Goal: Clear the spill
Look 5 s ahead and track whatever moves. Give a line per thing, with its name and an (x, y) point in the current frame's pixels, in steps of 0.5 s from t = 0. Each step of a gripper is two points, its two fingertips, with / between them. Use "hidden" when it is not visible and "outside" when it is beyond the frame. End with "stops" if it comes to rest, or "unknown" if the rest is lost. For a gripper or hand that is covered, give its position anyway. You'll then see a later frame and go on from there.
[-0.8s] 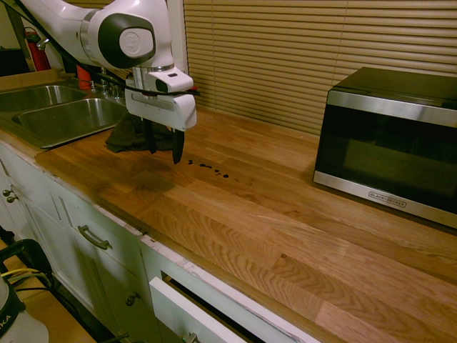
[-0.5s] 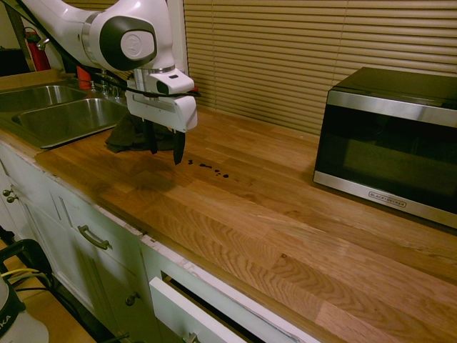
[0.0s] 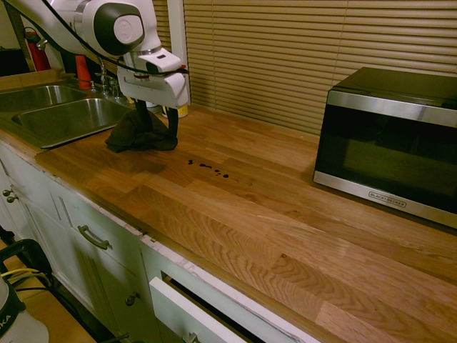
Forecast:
dark cloth: (141, 133) (141, 133) (141, 133) (141, 133) (141, 133) (141, 133) (142, 134) (144, 135) (152, 140) (164, 147) (188, 156)
robot gripper: (146, 131)/(173, 139) (138, 114)/(161, 120) (131, 100)/(150, 105) (132, 106)/(149, 113) (134, 112)/(148, 120) (137, 118)/(147, 123) (139, 123)/(146, 127) (144, 129)/(148, 131) (159, 137)/(162, 139) (174, 146)/(177, 148) (200, 158)/(203, 160)

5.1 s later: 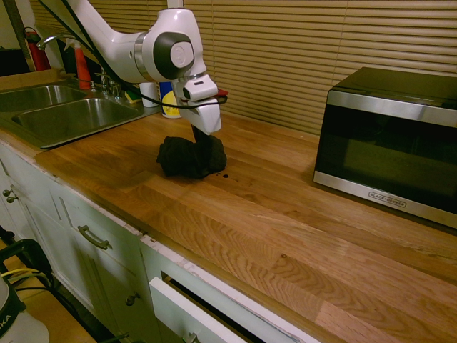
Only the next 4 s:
dark cloth: (191, 157) (211, 165) (214, 166) (202, 159) (181, 150) (162, 141) (149, 132) stops
robot gripper: (204, 160)/(207, 162) (223, 169)/(227, 171) (221, 164)/(225, 166) (199, 149)/(202, 151) (172, 135)/(176, 138) (153, 126)/(157, 128) (140, 120)/(144, 121) (137, 120)/(141, 122) (136, 113)/(145, 116)

